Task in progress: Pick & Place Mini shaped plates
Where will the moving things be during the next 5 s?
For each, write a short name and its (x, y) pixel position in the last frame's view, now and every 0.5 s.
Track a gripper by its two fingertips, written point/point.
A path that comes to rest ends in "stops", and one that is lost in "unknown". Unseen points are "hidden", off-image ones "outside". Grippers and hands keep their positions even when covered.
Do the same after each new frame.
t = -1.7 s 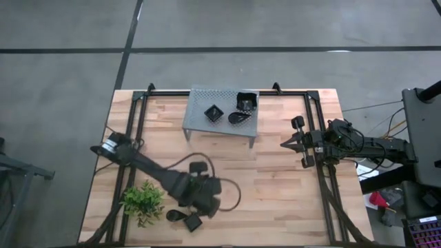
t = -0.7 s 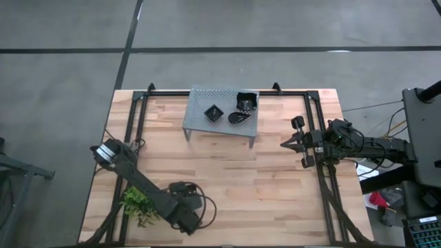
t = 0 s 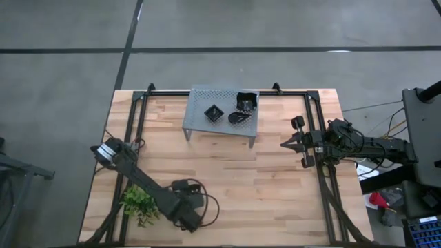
black rounded square dish: (189, 197) (206, 175) (221, 153) (237, 123) (245, 98) (246, 96) (247, 96) (247, 98) (247, 101) stops
robot's left gripper: (193, 205)/(193, 206) (204, 190)/(204, 190) (218, 163)/(218, 163) (232, 131)/(232, 131) (239, 106)/(239, 106) (242, 99)/(242, 99) (242, 103)/(242, 103) (242, 104)/(242, 104) (240, 98)/(241, 103) (230, 126)/(230, 132) (224, 176)/(224, 182)

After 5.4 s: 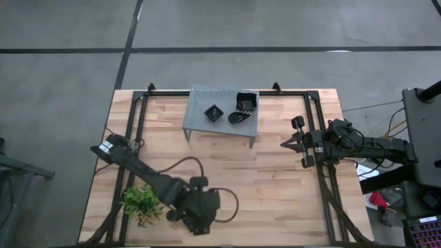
small black square dish: (193, 222) hidden hidden hidden hidden (201, 206) (207, 182) (214, 158) hidden hidden hidden
robot's left gripper: (214, 204)/(214, 210) (207, 222)/(208, 228) (201, 226)/(202, 231) (200, 225)/(202, 230) (199, 225)/(200, 230) (201, 223)/(201, 223) (205, 195)/(205, 195) (218, 143)/(218, 143) (215, 114)/(215, 114) (219, 108)/(219, 108) (218, 108)/(218, 108)

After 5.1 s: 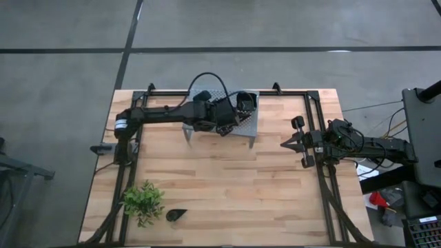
robot's left gripper: (218, 108)/(218, 108) (218, 109)/(219, 109) (215, 109)/(218, 114) (221, 112)/(224, 116) (220, 112)/(223, 116) (219, 111)/(222, 114) (219, 114)/(219, 114) (215, 116)/(215, 116) (215, 115)/(215, 115) (213, 112)/(216, 116) (212, 115)/(215, 120)

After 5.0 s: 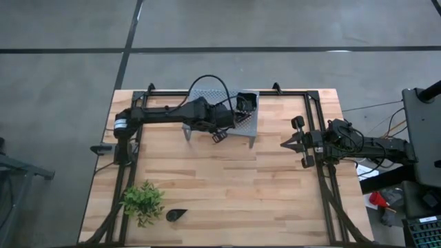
robot's left gripper: (212, 115)/(215, 120) (212, 116)/(214, 118) (213, 115)/(213, 115) (212, 114)/(212, 115) (211, 113)/(213, 116) (212, 136)/(215, 140) (205, 184)/(206, 189) (190, 217)/(190, 222) (182, 226)/(183, 231) (182, 218)/(183, 222) (180, 216)/(181, 220)

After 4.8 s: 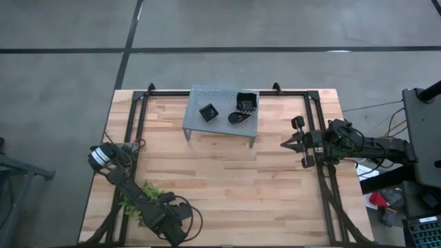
black teardrop dish: hidden hidden hidden (232, 133) hidden hidden hidden hidden hidden hidden (238, 118)
robot's left gripper: (180, 217)/(181, 221) (182, 217)/(182, 217) (202, 199)/(202, 199) (231, 163)/(231, 163) (241, 121)/(241, 121) (239, 113)/(239, 113) (239, 114)/(239, 114) (240, 116)/(240, 116) (239, 117)/(239, 117) (238, 116)/(239, 118) (239, 124)/(242, 129)

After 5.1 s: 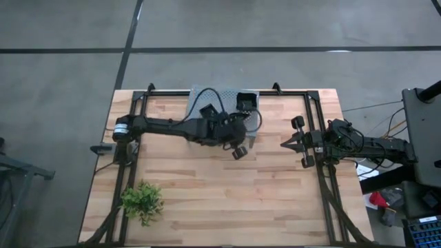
robot's left gripper: (240, 129)/(242, 133) (242, 149)/(242, 149) (216, 159)/(216, 159) (193, 154)/(193, 154) (181, 152)/(181, 152) (178, 151)/(178, 151) (178, 147)/(178, 147) stops
robot's right gripper: (281, 145)/(281, 145) (281, 145)/(281, 145) (281, 145)/(281, 145) (281, 145)/(281, 145) (281, 153)/(281, 153) (284, 154)/(284, 154) (281, 155)/(281, 155) stops

